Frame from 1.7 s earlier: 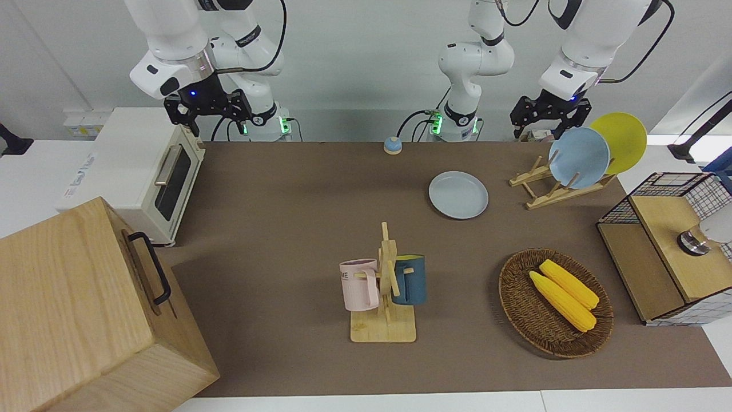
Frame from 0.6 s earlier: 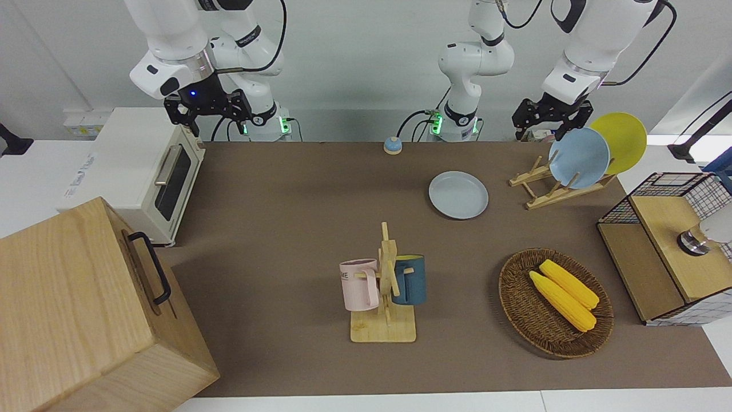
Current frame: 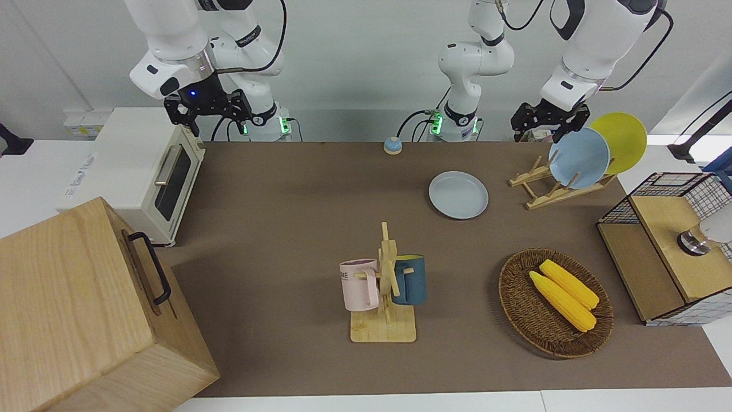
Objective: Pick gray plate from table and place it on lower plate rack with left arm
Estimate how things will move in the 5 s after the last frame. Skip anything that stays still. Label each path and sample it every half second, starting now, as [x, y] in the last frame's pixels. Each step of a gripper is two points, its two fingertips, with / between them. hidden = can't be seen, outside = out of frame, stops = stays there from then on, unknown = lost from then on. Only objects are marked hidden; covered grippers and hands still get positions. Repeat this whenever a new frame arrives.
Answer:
gray plate: [459, 195] [459, 195] [459, 195] [459, 195] [459, 195] [459, 195] [459, 195] [460, 197] [462, 199] [471, 181] [476, 168]
robot's left gripper: [514, 146]/[548, 146] [506, 156]/[538, 156] [495, 174]/[526, 174] [485, 184]/[513, 184] [479, 190]/[506, 190] [475, 194]/[501, 194] [479, 197]/[492, 197] [485, 197]/[486, 197] [493, 194]/[494, 194] [503, 177]/[504, 177] [511, 157]/[512, 157]

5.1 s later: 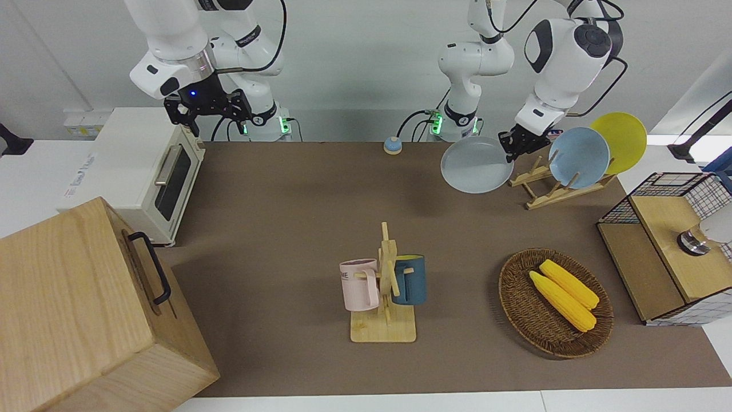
gray plate: [477, 165] [491, 161] [514, 156] [537, 155] [548, 157] [557, 160] [546, 170] stops
robot's left gripper: [511, 157]/[512, 157] [522, 156]/[523, 156] [547, 143]/[548, 143] [572, 137]/[573, 137] [585, 138]/[586, 137] [576, 142]/[577, 141] [567, 149]/[568, 149] [566, 151]/[567, 150] [561, 154]/[572, 148] [555, 156]/[572, 147] [542, 156]/[561, 148]

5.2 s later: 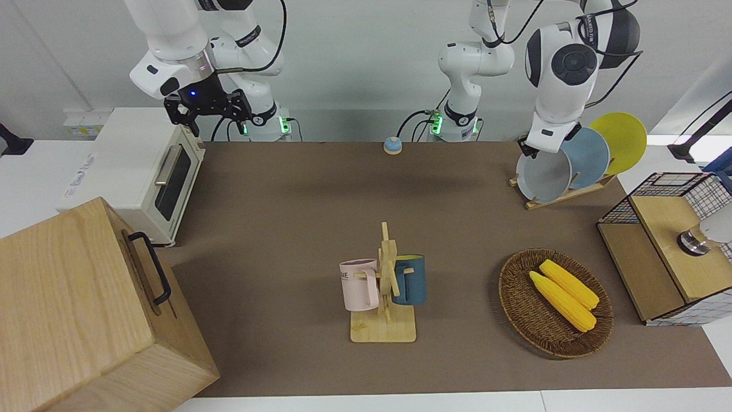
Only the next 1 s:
robot's left gripper: [537, 155]/[556, 147] [523, 152]/[550, 143] [516, 145]/[550, 141]

